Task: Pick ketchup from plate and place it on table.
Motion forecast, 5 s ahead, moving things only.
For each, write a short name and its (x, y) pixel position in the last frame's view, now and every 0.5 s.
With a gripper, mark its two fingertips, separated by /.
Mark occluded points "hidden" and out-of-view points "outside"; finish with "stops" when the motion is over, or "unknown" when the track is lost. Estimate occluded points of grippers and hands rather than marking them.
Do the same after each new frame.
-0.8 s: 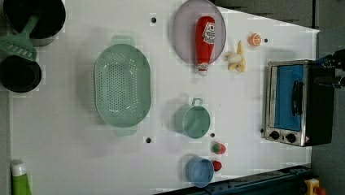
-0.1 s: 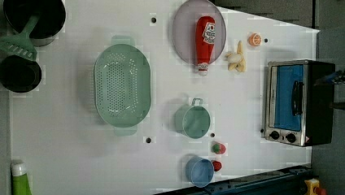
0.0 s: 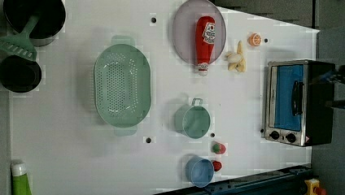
red ketchup bottle: (205, 44) (205, 44) (205, 44) (205, 44) (205, 44) (208, 44) (212, 45) (216, 46) (223, 63) (231, 84) (239, 105)
black robot gripper: (309, 82)/(326, 104) (267, 74)/(284, 90) (229, 63)/(247, 73) (210, 55)/(227, 62) (195, 50)/(213, 55) (197, 48)/(214, 52) (201, 47)/(219, 50) (206, 46)/(223, 48) (213, 62)/(230, 65) (221, 82)/(238, 86) (230, 103)/(247, 107)

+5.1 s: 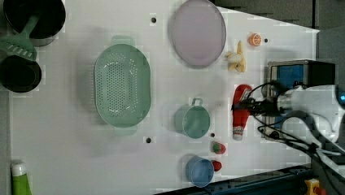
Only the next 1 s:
red ketchup bottle: (241, 110) (229, 112) (225, 113)
black robot gripper: (232, 108)/(249, 112) (224, 106)/(238, 112) (230, 99)/(245, 108)

